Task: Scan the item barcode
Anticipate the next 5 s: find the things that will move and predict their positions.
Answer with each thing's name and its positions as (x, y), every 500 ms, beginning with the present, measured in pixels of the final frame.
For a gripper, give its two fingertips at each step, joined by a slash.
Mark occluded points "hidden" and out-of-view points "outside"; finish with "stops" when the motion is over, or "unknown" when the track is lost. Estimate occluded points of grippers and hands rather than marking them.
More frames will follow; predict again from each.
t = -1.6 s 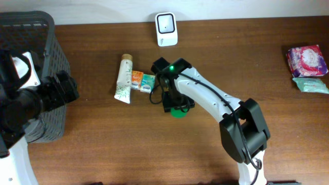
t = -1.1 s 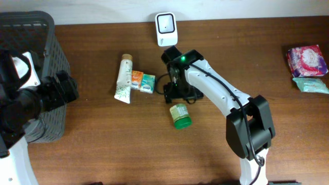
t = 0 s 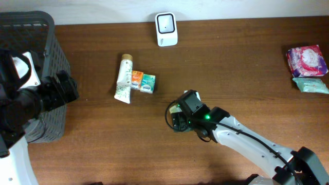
jar with green lid: (180, 116) (185, 118) (190, 121) (195, 123) (188, 133) (182, 136) (180, 136) (186, 140) (189, 134) (190, 128) (191, 126)
robot's right gripper: (175, 120)/(198, 117) (165, 115)/(185, 111) (168, 116)/(182, 113) (186, 120)/(200, 122) (191, 138)/(205, 139) (189, 112)/(201, 125) (177, 126)/(199, 111) (176, 150)/(184, 126) (175, 148)/(181, 124) (181, 122)/(201, 109) (175, 119)/(199, 119)

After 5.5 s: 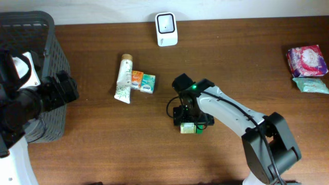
jar with green lid: (191, 126) hidden (205, 97) (205, 97) (205, 97) (206, 98) (208, 99) (220, 88) (230, 81) (224, 84) (224, 84)
robot's right gripper: (179, 124)/(202, 124) (197, 101)/(214, 99) (192, 101)/(213, 94) (195, 96)/(219, 93) (197, 94)/(217, 96) (192, 101)/(215, 98) (196, 103)/(216, 100) (216, 87)/(233, 83) (220, 87)/(235, 82) (204, 91)/(223, 81) (217, 67)/(238, 78)

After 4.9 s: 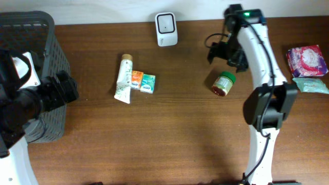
jar with green lid: (224, 84) (224, 84) (220, 81) (216, 78) (208, 75) (200, 72) (189, 67) (189, 67) (189, 67) (188, 73) (189, 77)
robot's right gripper: (210, 63)/(233, 71) (213, 81)/(229, 91) (198, 72)/(211, 83) (212, 70)/(225, 81) (194, 74)/(202, 82) (191, 63)/(204, 61) (182, 64)/(201, 62) (176, 54)/(198, 50) (182, 68)/(200, 58) (182, 68)/(193, 68) (180, 73)/(201, 81)

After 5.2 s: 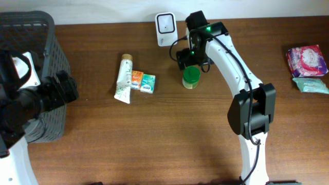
jar with green lid: (191, 78) (190, 81) (192, 83) (193, 83) (188, 85) (187, 86) (189, 88) (192, 90) (192, 90) (190, 76) (194, 51)
robot's right gripper: (181, 66)/(202, 62) (183, 76)/(193, 73) (184, 74)/(204, 85) (184, 82)/(203, 76) (181, 81)/(195, 85) (178, 79)/(198, 87) (179, 87)/(195, 94) (184, 86)/(202, 89) (184, 89)/(201, 91) (183, 81)/(194, 84) (195, 42)/(196, 54)

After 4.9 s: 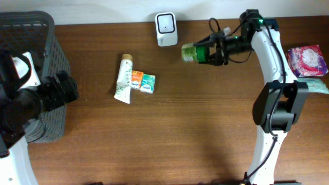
jar with green lid: (195, 53) (192, 45) (190, 48) (189, 62) (187, 67) (182, 36) (177, 4) (228, 27) (275, 54) (293, 77) (292, 79)
robot's right gripper: (195, 47)/(198, 58) (196, 38)/(195, 51) (190, 42)/(192, 55) (182, 68)/(194, 73) (181, 74)/(193, 78) (169, 43)/(181, 45) (164, 10)/(176, 13) (171, 15)/(182, 19) (277, 48)/(287, 60) (287, 66)/(300, 85) (239, 43)/(260, 55)

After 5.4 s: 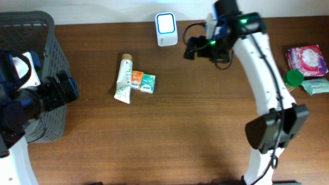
small teal tissue pack: (148, 83) (148, 83) (148, 83) (150, 84) (156, 85) (162, 86) (166, 86) stops
robot's right gripper: (183, 56)/(206, 59) (148, 76)/(170, 74) (147, 76)/(150, 76) (155, 84)/(155, 84) (153, 76)/(153, 76) (152, 86)/(153, 86) (175, 83)/(179, 82) (185, 79)/(205, 84) (167, 81)/(182, 85) (167, 88)/(173, 90) (171, 80)/(171, 80)

